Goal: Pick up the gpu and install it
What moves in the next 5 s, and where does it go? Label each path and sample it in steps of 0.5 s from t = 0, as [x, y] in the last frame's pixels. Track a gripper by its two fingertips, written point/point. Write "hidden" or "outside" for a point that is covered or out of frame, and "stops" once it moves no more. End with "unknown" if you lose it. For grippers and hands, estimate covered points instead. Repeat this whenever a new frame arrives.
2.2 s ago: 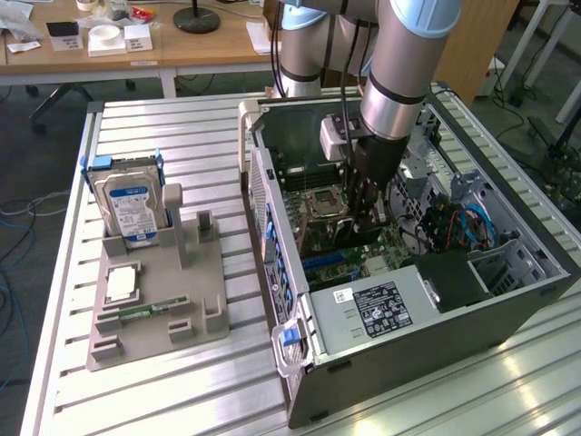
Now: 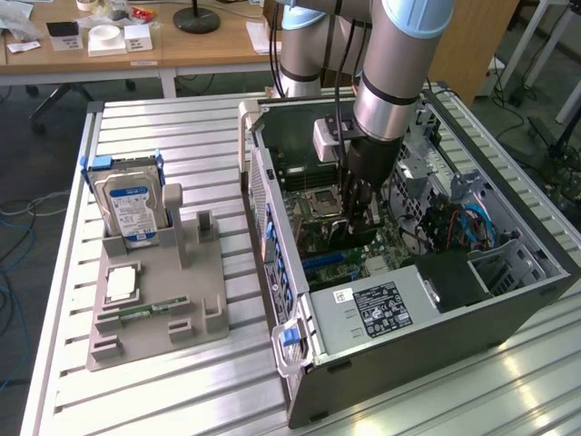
black robot gripper: [352, 234]/[350, 229] [351, 235]/[349, 229] [349, 235]/[348, 230] [348, 236]/[347, 230] [348, 236]/[346, 231] [347, 237]/[345, 232] [346, 238]/[345, 233] [346, 239]/[344, 234] stops

